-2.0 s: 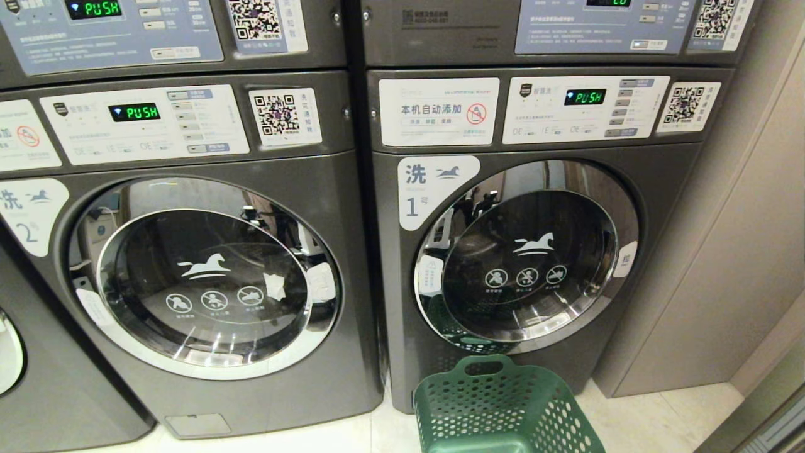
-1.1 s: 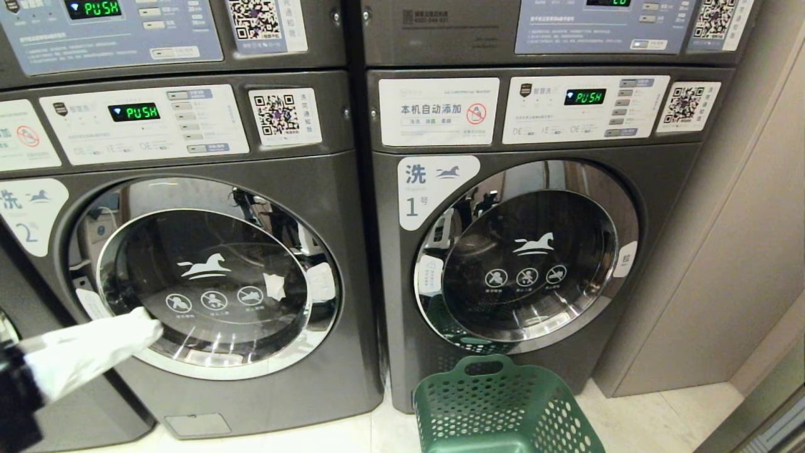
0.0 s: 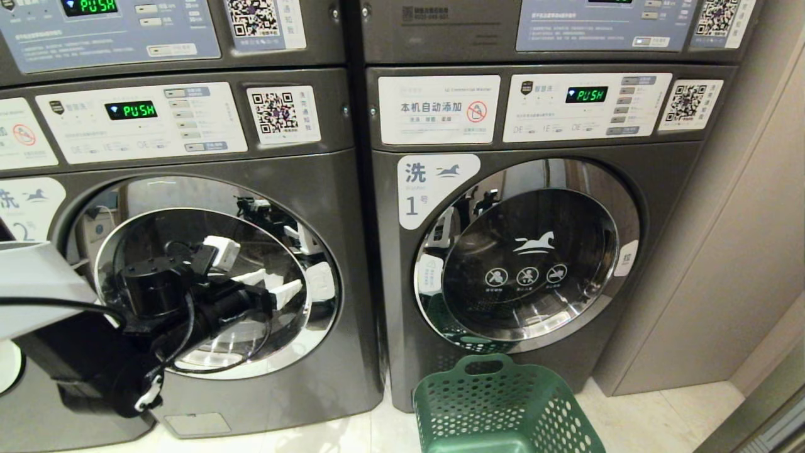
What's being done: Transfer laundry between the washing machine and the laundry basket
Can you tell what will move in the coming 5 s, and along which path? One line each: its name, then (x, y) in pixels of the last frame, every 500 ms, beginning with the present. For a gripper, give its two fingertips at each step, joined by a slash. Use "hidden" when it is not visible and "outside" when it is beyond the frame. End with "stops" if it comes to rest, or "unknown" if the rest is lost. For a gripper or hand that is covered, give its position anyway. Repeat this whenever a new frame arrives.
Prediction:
white-wrapped robot gripper: (268, 271)/(302, 284) (282, 282)/(306, 297) (288, 279)/(312, 294) (296, 280)/(321, 294) (304, 279)/(330, 292) (304, 277)/(333, 291) (306, 279)/(336, 291) stops

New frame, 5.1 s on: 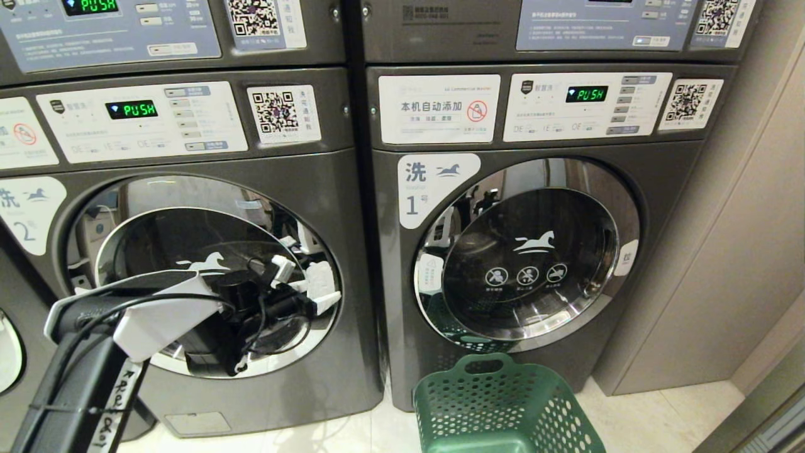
white-wrapped robot gripper: (309, 283)/(340, 296) (309, 282)/(336, 297) (309, 283)/(334, 296) (309, 284)/(331, 296) (309, 286)/(328, 296) (308, 287)/(327, 297) (308, 287)/(336, 301) (307, 288)/(337, 304) (306, 291)/(335, 308) (306, 299)/(335, 319) (303, 303)/(334, 321)

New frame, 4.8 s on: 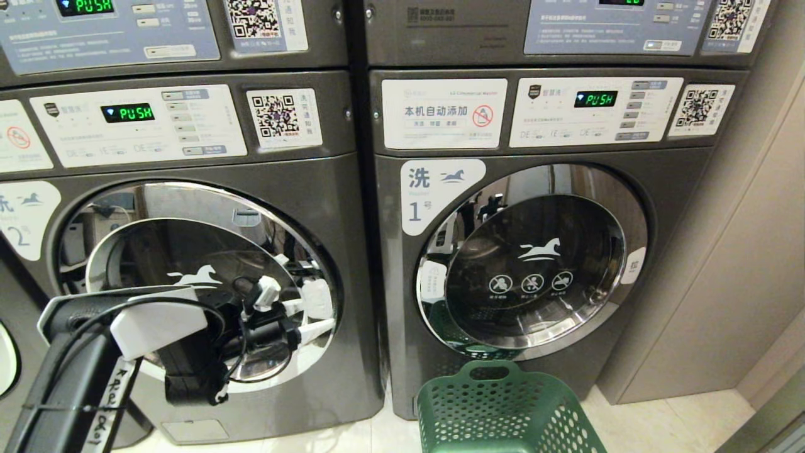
round glass washer door with chrome rim: (199, 288) (195, 289) (193, 290) (188, 299) (179, 312) (159, 327) (134, 344) (99, 363) (76, 372) (68, 376) (67, 378)
white-wrapped robot gripper: (304, 303)/(335, 323) (296, 304)/(324, 321) (280, 305)/(303, 322) (232, 286)/(260, 300) outside outside outside (70, 68)/(84, 86) (133, 129)/(146, 146) (150, 208)/(160, 221) (109, 256)/(115, 267)

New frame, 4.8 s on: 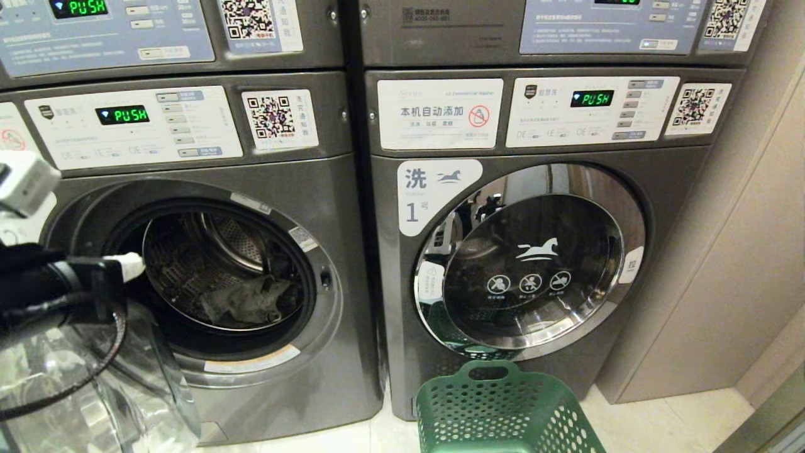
round glass washer door with chrome rim: (67, 377) (67, 378) (50, 384) (22, 390) (10, 390) stops
white-wrapped robot gripper: (136, 257)/(143, 267) (68, 255)/(74, 267) outside outside outside outside outside outside outside outside outside

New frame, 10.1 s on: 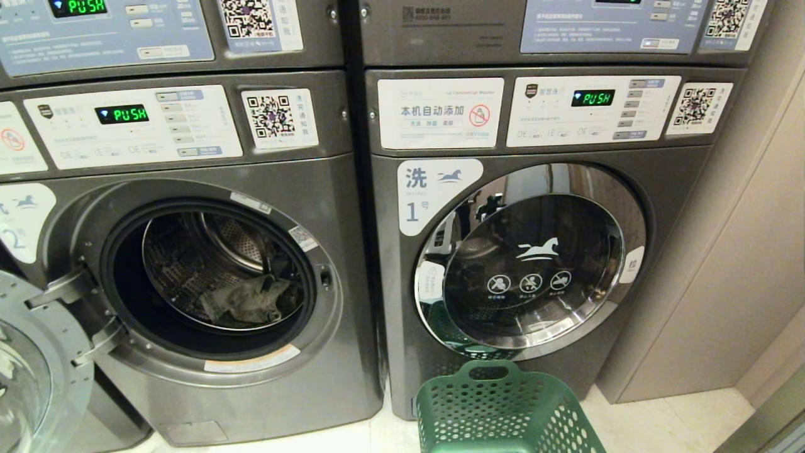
round glass washer door with chrome rim: (0, 384) (0, 381) (0, 381) (2, 378) (11, 376) (36, 374) (69, 375) (87, 375) (91, 375) (91, 375) (108, 366)

